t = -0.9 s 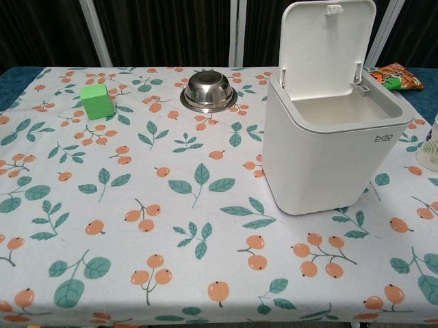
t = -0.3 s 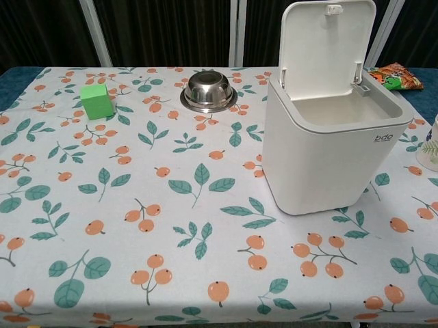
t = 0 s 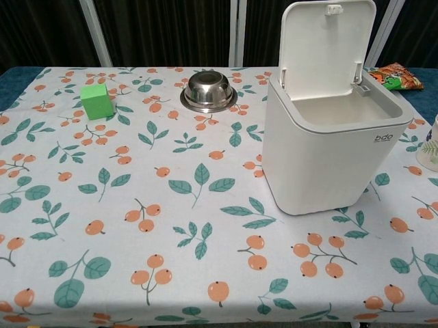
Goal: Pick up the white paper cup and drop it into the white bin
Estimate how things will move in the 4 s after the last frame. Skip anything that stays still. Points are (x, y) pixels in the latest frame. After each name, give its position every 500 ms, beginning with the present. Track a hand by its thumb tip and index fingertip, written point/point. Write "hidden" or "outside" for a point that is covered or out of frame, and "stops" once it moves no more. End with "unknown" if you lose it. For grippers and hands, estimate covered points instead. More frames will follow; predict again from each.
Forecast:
white paper cup with floral print: (434, 145) (434, 145) (434, 147) hidden (437, 36) (394, 39) (360, 41) hidden hidden
black-gloved hand: outside (437, 118)/(426, 93) (426, 123)/(413, 101) outside outside outside (367, 58)/(348, 13) (379, 60)/(385, 20) outside

